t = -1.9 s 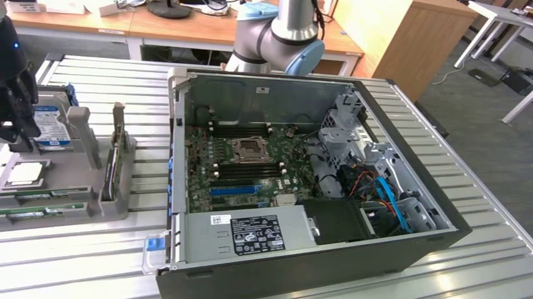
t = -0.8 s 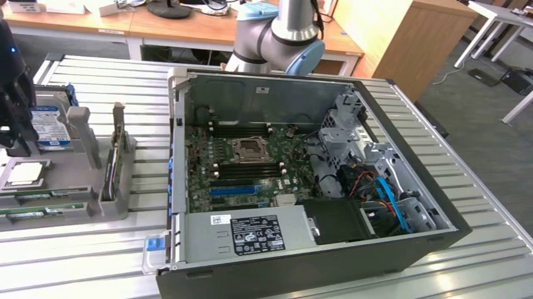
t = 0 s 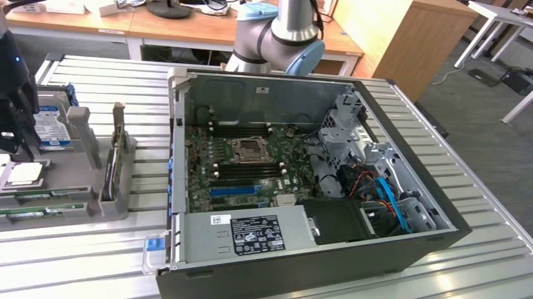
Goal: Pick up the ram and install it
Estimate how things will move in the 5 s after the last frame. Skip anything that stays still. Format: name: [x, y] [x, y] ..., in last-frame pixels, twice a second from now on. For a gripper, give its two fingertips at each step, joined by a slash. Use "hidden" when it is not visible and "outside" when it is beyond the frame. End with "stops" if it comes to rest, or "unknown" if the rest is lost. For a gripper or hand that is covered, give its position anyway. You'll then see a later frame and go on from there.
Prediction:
black two-finger gripper: [25, 161]/[30, 152] [27, 164]/[32, 155] [28, 167]/[33, 158] [29, 170]/[34, 161] [27, 174]/[32, 165] [25, 177]/[30, 168] [26, 179]/[31, 170] [27, 181]/[32, 172] [29, 183]/[34, 174] [30, 186]/[35, 176] [31, 189]/[36, 179]

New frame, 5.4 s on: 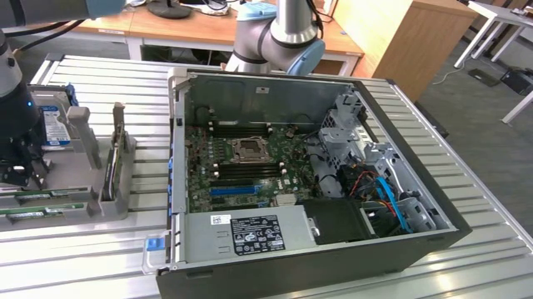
black two-finger gripper: [32, 191]/[37, 182] [32, 193]/[37, 184] [32, 194]/[37, 185] [32, 196]/[37, 187] [33, 198]/[38, 189] [34, 200]/[39, 191] [35, 203]/[40, 194] [35, 205]/[40, 196] [35, 208]/[40, 198] [36, 210]/[41, 200] [37, 212]/[42, 202]

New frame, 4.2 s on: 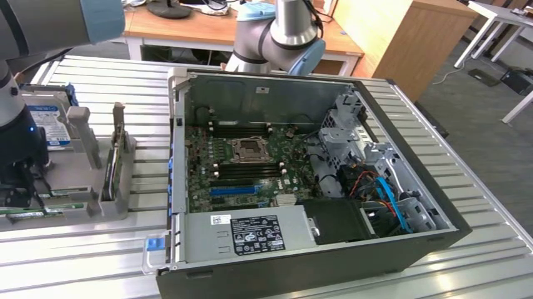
black two-finger gripper: [35, 208]/[40, 199] [36, 211]/[41, 201] [37, 213]/[42, 203] [38, 214]/[43, 203] [38, 213]/[43, 203] [39, 213]/[44, 203] [40, 214]/[45, 204] [42, 216]/[46, 205] stops

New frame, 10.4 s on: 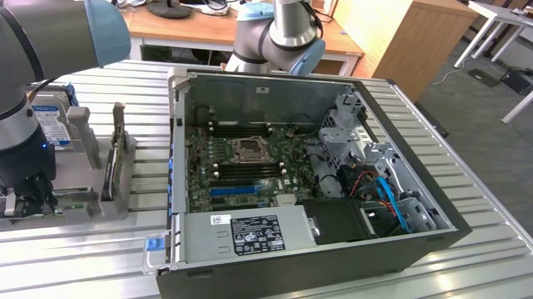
green RAM stick: [42, 213] [42, 213] [42, 213] [42, 213] [42, 213] [42, 212] [42, 212] [41, 210] [39, 206] [36, 200] [32, 192]
black two-finger gripper: [45, 213]/[46, 208] [45, 213]/[46, 209] [45, 213]/[46, 209] [45, 213]/[46, 209] [45, 212]/[46, 209] [45, 212]/[46, 209] [45, 211]/[46, 208] [44, 208]/[45, 205] [42, 204]/[43, 201] [39, 198]/[40, 194] [35, 190]/[36, 186]

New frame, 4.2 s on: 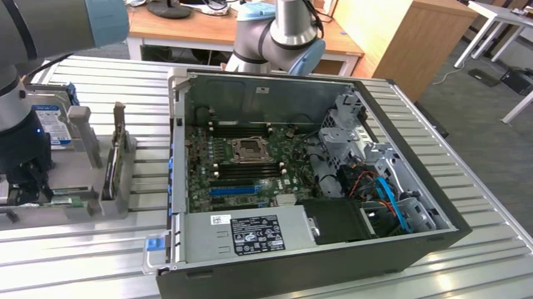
green RAM stick: [38, 205] [35, 197] [31, 188] [27, 180] [23, 171] [19, 161] [15, 150] [11, 140] [7, 131] [4, 124] [2, 119]
black two-finger gripper: [42, 203]/[42, 199] [37, 195]/[39, 191] [33, 186]/[35, 183] [29, 178]/[31, 175] [25, 170]/[27, 167] [19, 159]/[21, 156] [12, 148]/[14, 145] [7, 137]/[8, 134] [3, 128]/[5, 124] [1, 119]/[2, 116] [0, 114]/[1, 110]

